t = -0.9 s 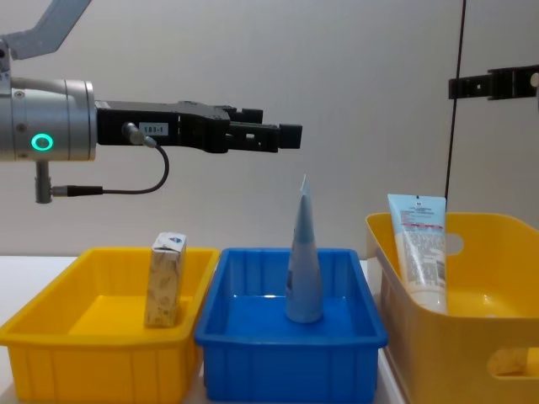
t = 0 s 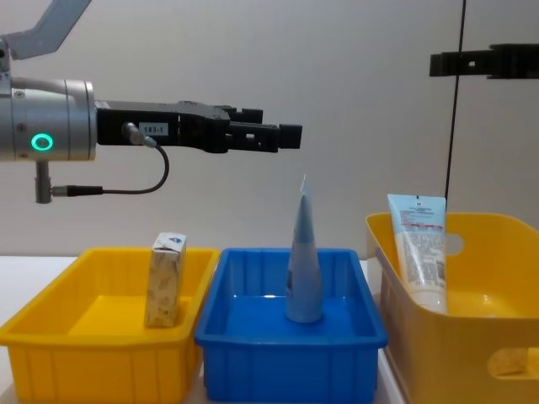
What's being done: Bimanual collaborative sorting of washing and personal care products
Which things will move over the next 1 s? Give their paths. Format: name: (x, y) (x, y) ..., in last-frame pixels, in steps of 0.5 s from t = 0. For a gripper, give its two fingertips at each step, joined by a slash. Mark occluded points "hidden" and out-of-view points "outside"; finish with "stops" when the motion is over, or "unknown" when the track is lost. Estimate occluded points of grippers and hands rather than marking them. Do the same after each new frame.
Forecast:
right gripper: (432, 66)/(444, 63) (423, 95)/(442, 91) (416, 119)/(440, 115)

